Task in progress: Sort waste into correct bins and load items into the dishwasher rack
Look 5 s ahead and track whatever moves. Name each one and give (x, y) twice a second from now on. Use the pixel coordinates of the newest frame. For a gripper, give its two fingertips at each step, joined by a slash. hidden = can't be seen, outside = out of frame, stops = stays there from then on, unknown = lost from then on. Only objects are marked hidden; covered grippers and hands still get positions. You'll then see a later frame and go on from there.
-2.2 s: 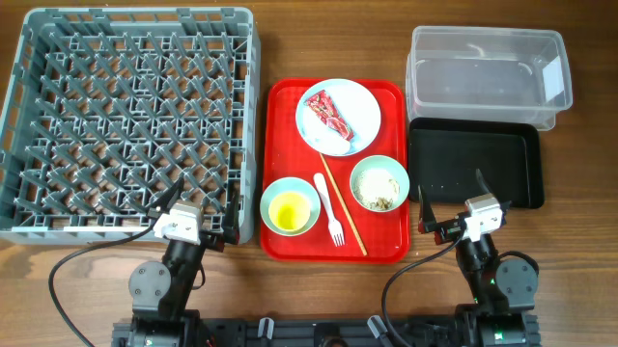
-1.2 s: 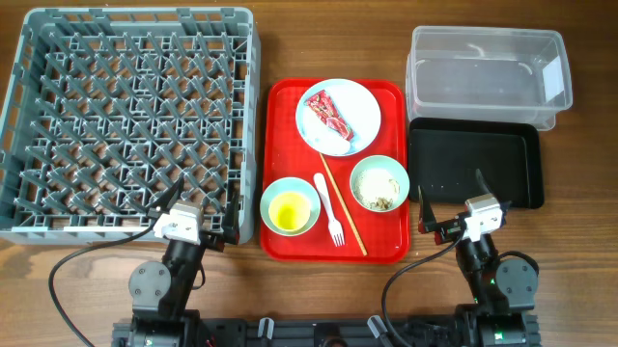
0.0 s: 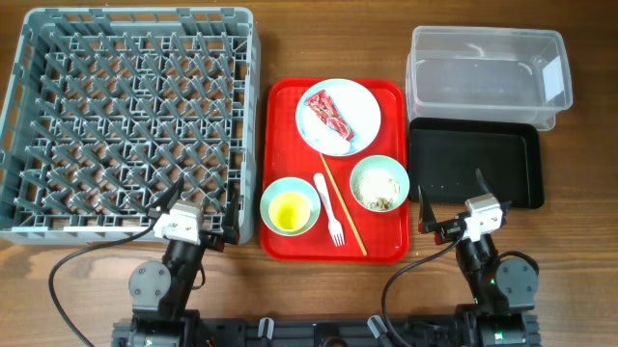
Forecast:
crumpled white napkin: (325, 136) (325, 136) (325, 136) (325, 136) (325, 136) (325, 136) (325, 136) (325, 136) (325, 136) (325, 134) (332, 117)
robot's left gripper: (184, 180)/(235, 192) (184, 180)/(235, 192) (184, 183)/(233, 190) (178, 161)/(228, 163) (181, 169)/(230, 167) (178, 173)/(228, 168) (167, 166)/(219, 154) stops
robot's right gripper: (421, 185)/(474, 170) (421, 185)/(474, 170) (419, 185)/(469, 174) (419, 163)/(467, 155) (413, 135)/(461, 127) (399, 133)/(446, 127) (337, 111)/(378, 90) (324, 129)/(351, 120) (325, 135)/(347, 129) (334, 144)/(342, 142) (344, 136)/(345, 135)

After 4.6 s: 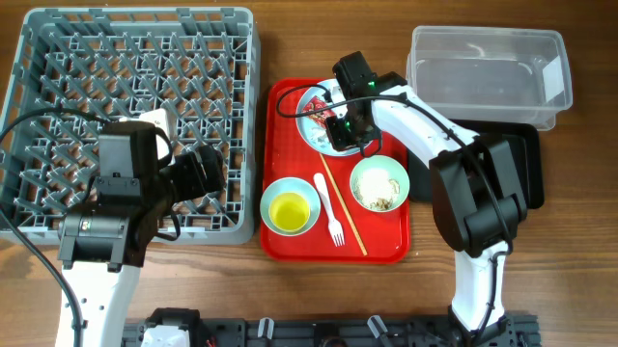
crumpled white napkin: (325, 134) (334, 113) (450, 38) hidden (446, 87) stops
red wrapper: (328, 118) (331, 124) (331, 124) (331, 124) (331, 124) (336, 115) (410, 64) (451, 57) (447, 72) stops
robot's right gripper: (336, 144)/(340, 143) (352, 116)/(353, 116) (447, 59)/(467, 67) (390, 70)/(421, 75) (326, 118)/(355, 108) (345, 136)/(346, 136) (420, 63)/(421, 64) (419, 49)/(460, 69) (394, 115)/(435, 123) (346, 182)/(384, 181) (338, 196)/(362, 195)

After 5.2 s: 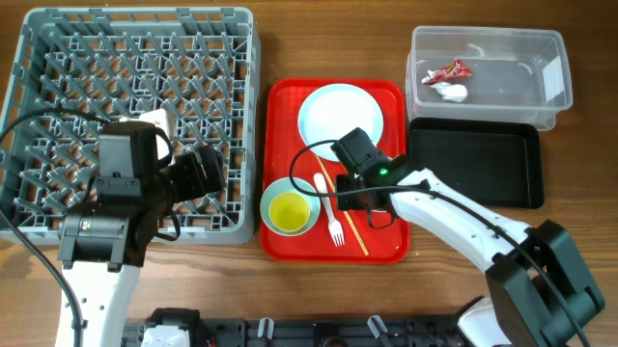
pale green bowl: (380, 183) (380, 183) (378, 181) (415, 155) (426, 148) (441, 142) (461, 135) (462, 132) (463, 128) (457, 124) (431, 115)
rice and food scraps: (379, 189) (379, 189) (378, 187) (412, 161) (430, 157) (448, 162) (468, 168) stops
robot's right gripper: (341, 195)/(362, 194) (349, 196)/(355, 196) (353, 187)/(353, 187) (390, 139)/(390, 139) (414, 137)/(415, 137) (441, 123)/(441, 123) (474, 113)/(474, 113) (489, 106)/(489, 107) (484, 115)/(484, 115) (462, 121)/(462, 121) (425, 108)/(425, 108)

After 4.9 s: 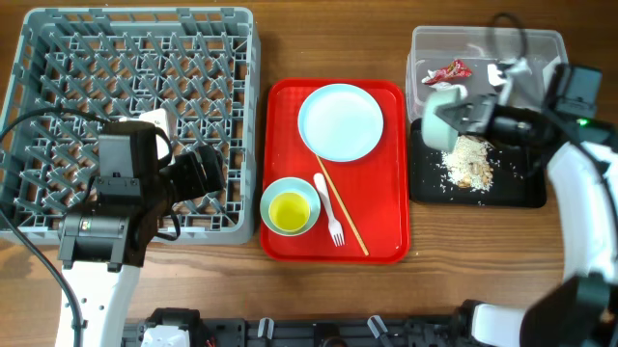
pale green bowl: (442, 119) (373, 106) (350, 126) stops
yellow cup: (289, 211) (289, 211) (289, 211) (289, 211) (289, 211) (290, 209) (297, 195) (331, 107) (310, 98) (307, 103) (305, 104)
robot's left gripper: (168, 169)/(219, 157) (167, 169)/(219, 157) (167, 169)/(219, 157) (167, 169)/(219, 157) (167, 169)/(219, 158) (167, 170)/(219, 158) (167, 169)/(219, 158) (211, 131)/(254, 126) (274, 94)/(292, 110) (287, 102)/(288, 126) (288, 104)/(287, 133)
robot's right gripper: (434, 110)/(434, 110) (341, 112)/(341, 112) (327, 138)/(331, 137) (320, 137)/(334, 131) (299, 191)/(315, 183) (300, 203)/(310, 199) (315, 192)/(315, 191) (354, 108)/(354, 108) (330, 99)/(330, 99) (326, 103)/(326, 103) (325, 103)/(325, 103)

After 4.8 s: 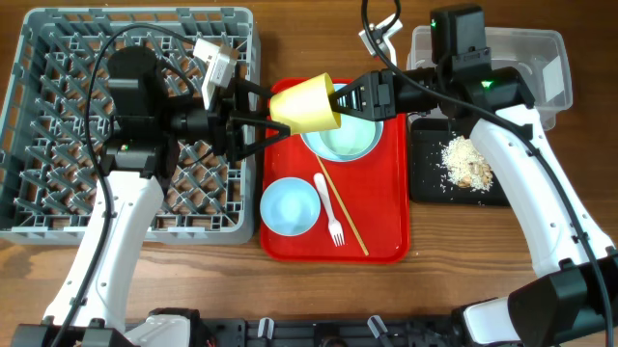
yellow cup: (306, 105) (305, 102) (303, 102) (302, 102) (302, 102) (303, 101) (304, 97) (282, 88) (240, 105) (191, 135) (164, 152)
robot's left gripper: (288, 104)/(287, 132) (288, 104)/(287, 133) (287, 101)/(288, 129) (287, 102)/(288, 125) (287, 103)/(288, 123) (287, 105)/(288, 121) (287, 103)/(288, 119) (269, 99)/(276, 107) (219, 121)/(236, 115) (164, 155)/(189, 145) (140, 174)/(166, 163)
robot's right gripper: (325, 103)/(325, 103) (325, 103)/(325, 103) (324, 102)/(324, 102) (322, 103)/(322, 103) (322, 103)/(322, 103) (322, 103)/(322, 103) (321, 102)/(323, 104) (334, 88)/(343, 93) (362, 101)/(382, 110) (374, 109)/(397, 116) (388, 114)/(413, 120)

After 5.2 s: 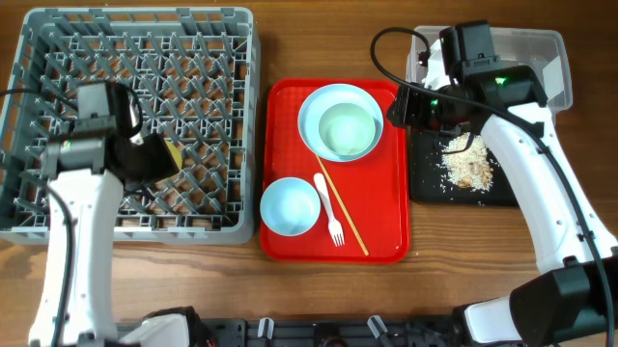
light blue bowl: (290, 206) (290, 206) (290, 206) (290, 206) (290, 206) (290, 206) (289, 187) (242, 134) (194, 81) (186, 67) (168, 84)
robot's left gripper: (144, 176)/(169, 164) (146, 167)/(171, 156) (136, 171)/(183, 150) (182, 146)/(233, 136) (289, 172)/(336, 186) (310, 206)/(325, 210) (324, 196)/(324, 196) (274, 112)/(274, 112) (206, 82)/(206, 82) (185, 66)/(185, 66) (161, 77)/(163, 68)
robot's right gripper: (389, 114)/(414, 120) (389, 115)/(414, 121) (389, 117)/(414, 123) (380, 119)/(424, 127) (406, 126)/(450, 144) stops

